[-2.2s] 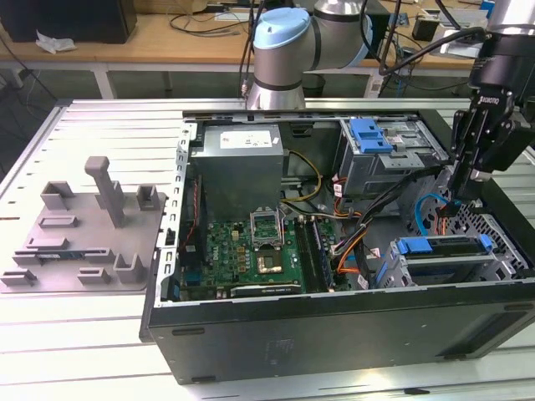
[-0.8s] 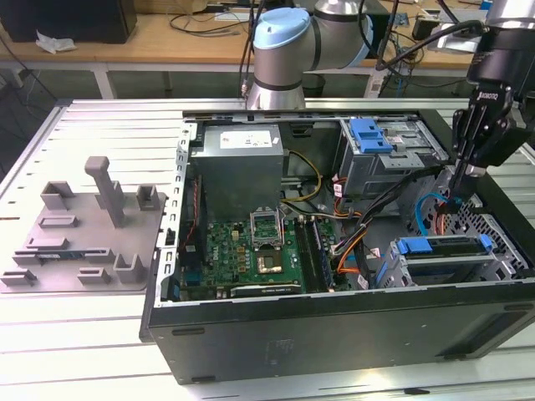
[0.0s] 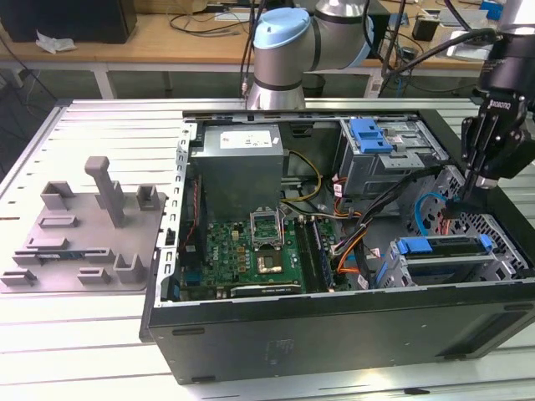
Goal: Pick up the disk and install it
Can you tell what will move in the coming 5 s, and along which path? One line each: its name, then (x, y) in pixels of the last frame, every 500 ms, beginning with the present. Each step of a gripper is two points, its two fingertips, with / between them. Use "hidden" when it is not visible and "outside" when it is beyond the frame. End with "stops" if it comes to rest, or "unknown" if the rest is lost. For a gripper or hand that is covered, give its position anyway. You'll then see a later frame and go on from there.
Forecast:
gripper: (471, 205)/(473, 207) (473, 211)/(475, 213) (474, 208)/(476, 210) (473, 205)/(475, 207) (470, 205)/(472, 208) (469, 210)/(472, 213) (471, 216)/(473, 219) (466, 214)/(468, 217) (468, 217)/(470, 220) stops

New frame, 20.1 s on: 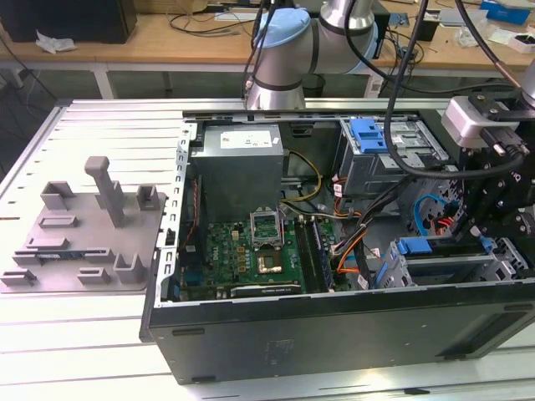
gripper: (462, 236)/(464, 240) (463, 224)/(473, 241) (468, 213)/(482, 235) (475, 204)/(490, 226) (476, 204)/(491, 226) (476, 204)/(491, 226) (476, 204)/(491, 226) (471, 197)/(485, 217) (466, 199)/(482, 218) (463, 196)/(479, 215) (461, 195)/(477, 214)

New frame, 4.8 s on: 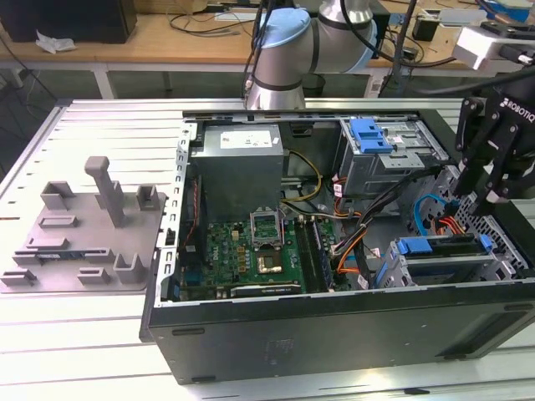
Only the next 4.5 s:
gripper: (461, 196)/(478, 215) (458, 193)/(475, 211) (455, 192)/(472, 210) (454, 194)/(470, 212) (454, 195)/(470, 213) (454, 196)/(470, 215) (455, 199)/(471, 217) (446, 202)/(461, 220) (445, 203)/(459, 220) (448, 203)/(459, 216)

